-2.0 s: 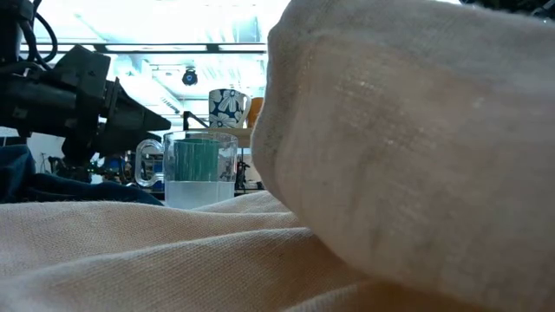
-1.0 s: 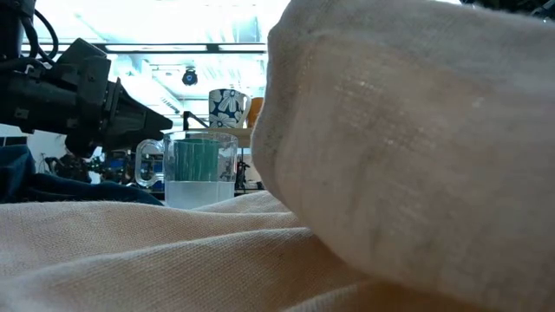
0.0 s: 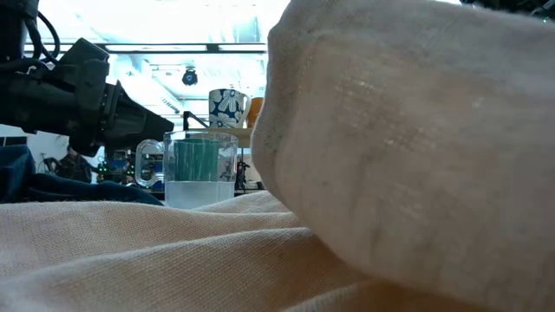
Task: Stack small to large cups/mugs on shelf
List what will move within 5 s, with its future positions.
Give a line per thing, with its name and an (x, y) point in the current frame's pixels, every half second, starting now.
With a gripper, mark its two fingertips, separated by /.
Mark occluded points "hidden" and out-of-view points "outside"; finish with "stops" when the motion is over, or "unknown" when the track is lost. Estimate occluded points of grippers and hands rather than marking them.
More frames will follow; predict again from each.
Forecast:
green plastic cup: (197, 169) (197, 169) (197, 169) (197, 169) (197, 169) (197, 169) (197, 169) (197, 169) (199, 169) (203, 169) (210, 169)
black robot gripper: (173, 127)/(165, 138) (172, 127)/(161, 151) (169, 131)/(162, 146) (167, 135)/(162, 145) (168, 139)/(163, 148) (171, 145)/(165, 154) (174, 149)/(169, 156) (180, 153)/(175, 157) (184, 153)/(179, 157) (190, 157)/(184, 159) (199, 156)/(193, 159)

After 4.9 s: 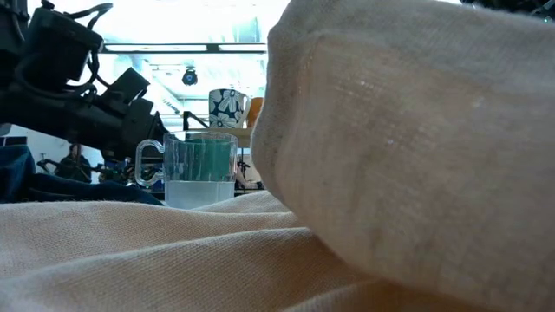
green plastic cup: (210, 169) (212, 169) (225, 169) (236, 168) (243, 168) (249, 168) stops
black robot gripper: (199, 156)/(193, 159) (201, 157)/(195, 159) (213, 158)/(207, 160) (224, 159)/(217, 161) (230, 157)/(221, 159) (233, 157)/(224, 159) (237, 156)/(227, 159) (238, 157)/(228, 159) (237, 160)/(228, 162) (219, 156)/(212, 155) (193, 122)/(187, 123)

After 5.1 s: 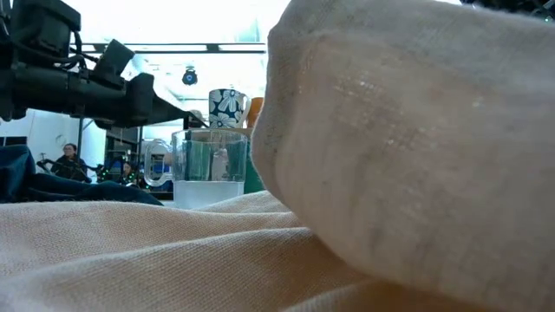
black robot gripper: (189, 114)/(183, 116) (186, 113)/(181, 117) (189, 112)/(183, 119) (192, 112)/(186, 121) (197, 103)/(191, 119) (198, 87)/(192, 111) (198, 83)/(190, 107) (199, 103)/(190, 113) (199, 131)/(191, 134) (198, 151)/(191, 152) (206, 160)/(198, 160)

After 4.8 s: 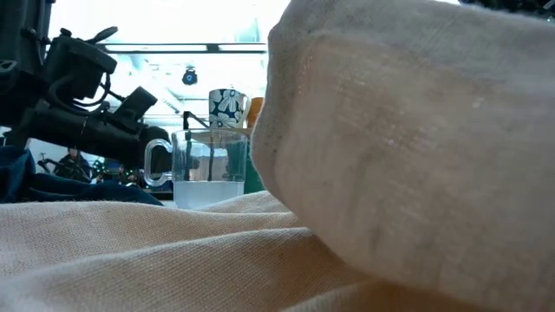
green plastic cup: (251, 168) (251, 168) (251, 168) (251, 168) (251, 168) (252, 168) (253, 168) (257, 168) (263, 168) stops
black robot gripper: (199, 164)/(193, 164) (215, 153)/(206, 153) (221, 149)/(209, 152) (227, 153)/(215, 155) (235, 153)/(223, 155) (242, 155)/(230, 156) (248, 153)/(236, 155) (248, 159)/(237, 160) (247, 162)/(237, 162) (235, 155)/(224, 159) (221, 108)/(216, 124)

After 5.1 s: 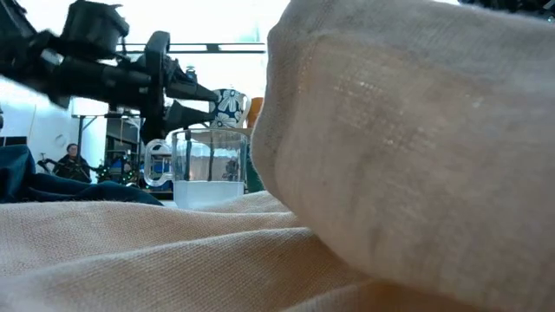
black robot gripper: (219, 96)/(215, 116) (208, 87)/(213, 99) (197, 78)/(211, 82) (218, 97)/(238, 94) (242, 104)/(259, 101) (238, 110)/(257, 106) (242, 128)/(262, 123) (248, 137)/(268, 131) (247, 145)/(266, 139) (247, 153)/(264, 148) (257, 153)/(263, 150)

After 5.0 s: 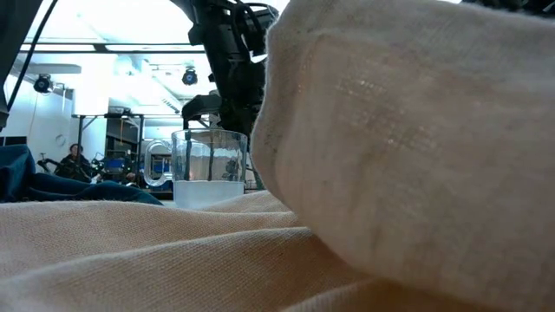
green plastic cup: (271, 168) (266, 161) (258, 106) (251, 81) (235, 60) (238, 79) (240, 92) (242, 102) stops
black robot gripper: (257, 153)/(263, 150) (252, 145)/(258, 141) (242, 93)/(247, 89) (236, 68)/(241, 64) (220, 42)/(225, 39) (228, 63)/(233, 59) (233, 77)/(237, 73) (236, 86)/(240, 83) stops

